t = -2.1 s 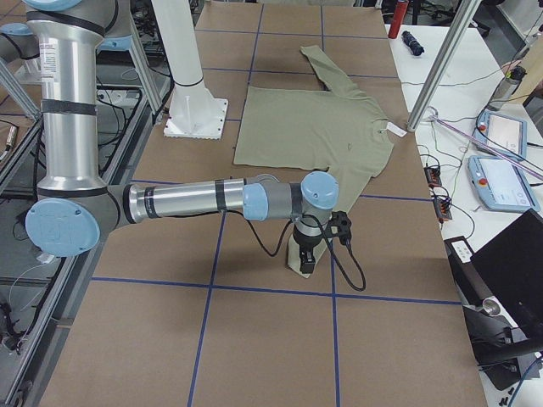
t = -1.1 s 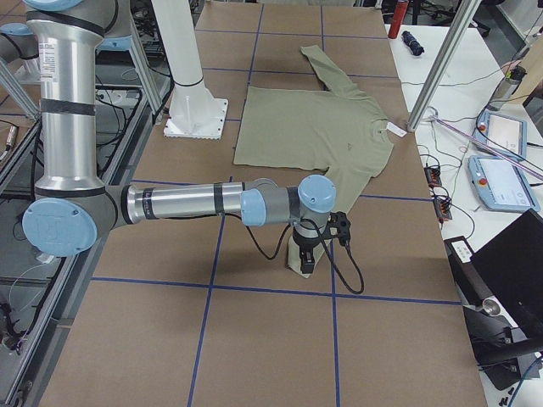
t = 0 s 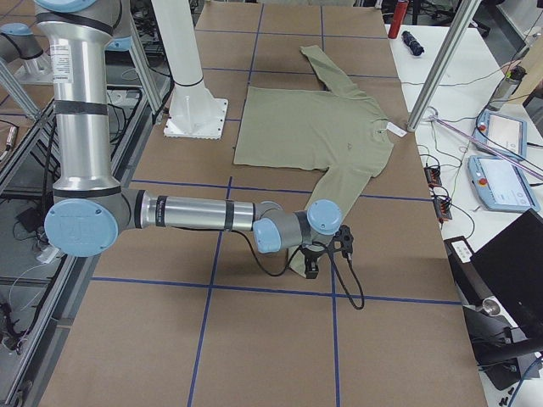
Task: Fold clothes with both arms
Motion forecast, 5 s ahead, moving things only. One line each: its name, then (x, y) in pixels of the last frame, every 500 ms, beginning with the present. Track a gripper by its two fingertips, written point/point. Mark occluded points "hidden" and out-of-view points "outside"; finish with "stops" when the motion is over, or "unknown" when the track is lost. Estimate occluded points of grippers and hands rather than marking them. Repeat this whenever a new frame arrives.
olive green long-sleeve shirt: (321, 138) (321, 138) (321, 138) (321, 138) (321, 138) (321, 137) (321, 136) (319, 134) (316, 129) (314, 125) (314, 125)
robot's right gripper: (307, 248)/(308, 274) (307, 254)/(305, 277) (311, 258)/(309, 279) (310, 263)/(307, 282) (307, 269)/(306, 278) (310, 264)/(310, 265) (316, 224)/(316, 224) (321, 163)/(321, 163) (313, 98)/(313, 99) (322, 76)/(322, 76) (331, 75)/(331, 76)

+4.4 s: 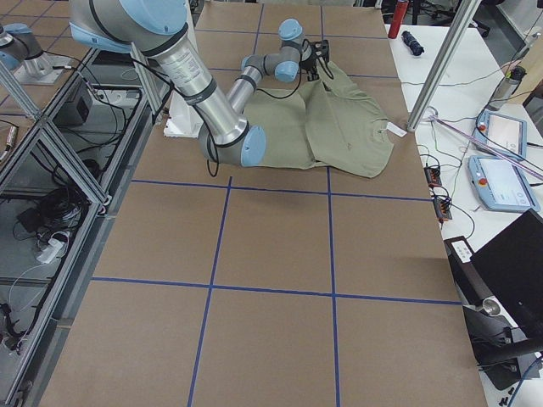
robot's left gripper: outside/(313, 1) outside/(314, 2) (316, 10)/(314, 13) (314, 30)/(314, 34) (313, 40)/(313, 44) (315, 45)/(314, 49) (315, 48)/(315, 50) (317, 48)/(317, 48) (325, 45)/(325, 45) (325, 68)/(325, 68) (338, 101)/(339, 101)
robot's right gripper: (319, 78)/(319, 78) (330, 75)/(330, 76) (331, 68)/(330, 78) (330, 76)/(327, 92) (339, 107)/(336, 125) (340, 117)/(337, 137) (339, 118)/(337, 138) (337, 119)/(335, 139) (333, 135)/(330, 157) (327, 152)/(325, 175) (320, 155)/(318, 179)

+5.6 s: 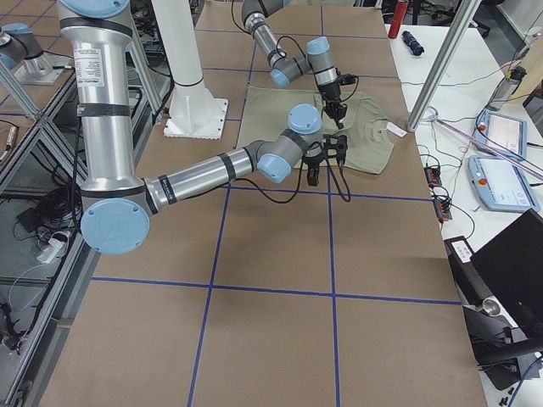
robot's left gripper: (341, 130)/(341, 130) (330, 135)/(335, 135) (310, 115)/(317, 116) (301, 87)/(306, 86) (301, 83)/(305, 83) (301, 83)/(305, 83) (301, 83)/(305, 82) (301, 80)/(305, 79) (301, 79)/(305, 79) (299, 79)/(303, 79) (280, 78)/(285, 80)
robot's right gripper: (318, 158)/(316, 182) (317, 157)/(315, 180) (301, 141)/(296, 162) (278, 132)/(270, 151) (262, 136)/(253, 151) (252, 145)/(242, 157) (246, 153)/(237, 163) (241, 156)/(233, 165) (237, 161)/(232, 166) (233, 163)/(233, 163) (233, 154)/(233, 154)

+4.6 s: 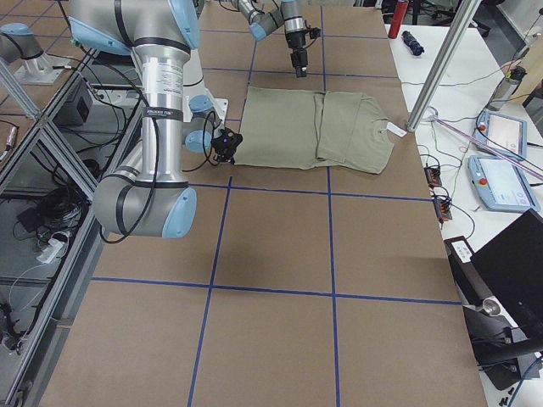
olive green long-sleeve shirt: (312, 130) (312, 130) (312, 130) (312, 130) (312, 130) (312, 130) (310, 128) (308, 127) (306, 126) (319, 127) (333, 129)
robot's left gripper: (298, 79)/(302, 79) (278, 78)/(283, 81) (263, 83)/(267, 88) (252, 86)/(254, 92) (249, 87)/(251, 92) (249, 89)/(249, 89) (245, 81)/(245, 81) (236, 73)/(236, 73) (252, 66)/(252, 66) (295, 72)/(295, 72) (329, 70)/(329, 70)
robot's right gripper: (233, 162)/(233, 162) (233, 153)/(233, 154) (233, 153)/(233, 153) (234, 153)/(234, 153) (236, 152)/(236, 152) (237, 153)/(237, 153) (234, 148)/(234, 148) (223, 142)/(223, 142) (248, 140)/(248, 140) (298, 147)/(298, 147) (343, 156)/(343, 156)

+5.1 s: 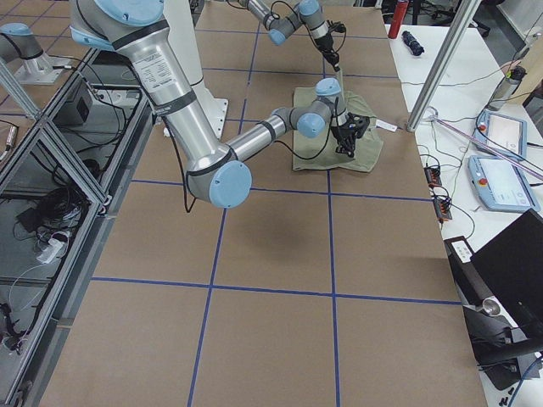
olive green long-sleeve shirt: (336, 129) (337, 130) (338, 131) (338, 131) (338, 131) (338, 131) (338, 131) (333, 134) (326, 139) (315, 143) (286, 149)
robot's left gripper: (336, 72)/(336, 72) (349, 85)/(349, 85) (350, 87)/(350, 87) (350, 86)/(352, 87) (348, 84)/(351, 85) (345, 84)/(348, 85) (345, 84)/(347, 85) (345, 84)/(347, 84) (344, 83)/(347, 84) (334, 84)/(336, 84) (320, 88)/(322, 88)
robot's right gripper: (351, 157)/(350, 157) (363, 160)/(363, 160) (366, 163)/(366, 163) (366, 162)/(365, 162) (353, 152)/(348, 160) (317, 156)/(309, 166) (310, 162)/(301, 171) (305, 167)/(301, 171) (299, 167)/(299, 168) (260, 163)/(260, 163) (218, 152)/(217, 152)

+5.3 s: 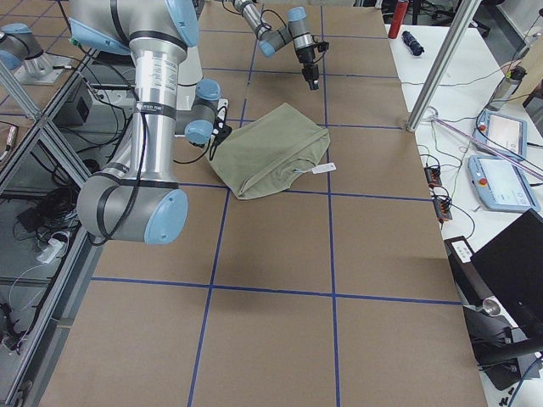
olive green long-sleeve shirt: (270, 152) (269, 152) (269, 152) (270, 151) (281, 145) (292, 139) (303, 134) (311, 131) (320, 127) (327, 125) (327, 125)
robot's left gripper: (314, 91)/(317, 91) (297, 98)/(302, 99) (289, 101)/(294, 104) (285, 105)/(289, 107) (290, 105)/(290, 105) (304, 96)/(304, 97) (348, 87)/(348, 87) (376, 88)/(376, 89) (375, 86)/(378, 87) (353, 78)/(358, 78) (347, 76)/(352, 76)
robot's right gripper: (203, 147)/(203, 148) (224, 141)/(215, 150) (249, 135)/(233, 148) (250, 138)/(234, 151) (251, 137)/(235, 150) (253, 133)/(237, 147) (258, 131)/(242, 144) (271, 130)/(255, 144) (282, 123)/(268, 138) (286, 118)/(278, 134) (277, 120)/(279, 134)

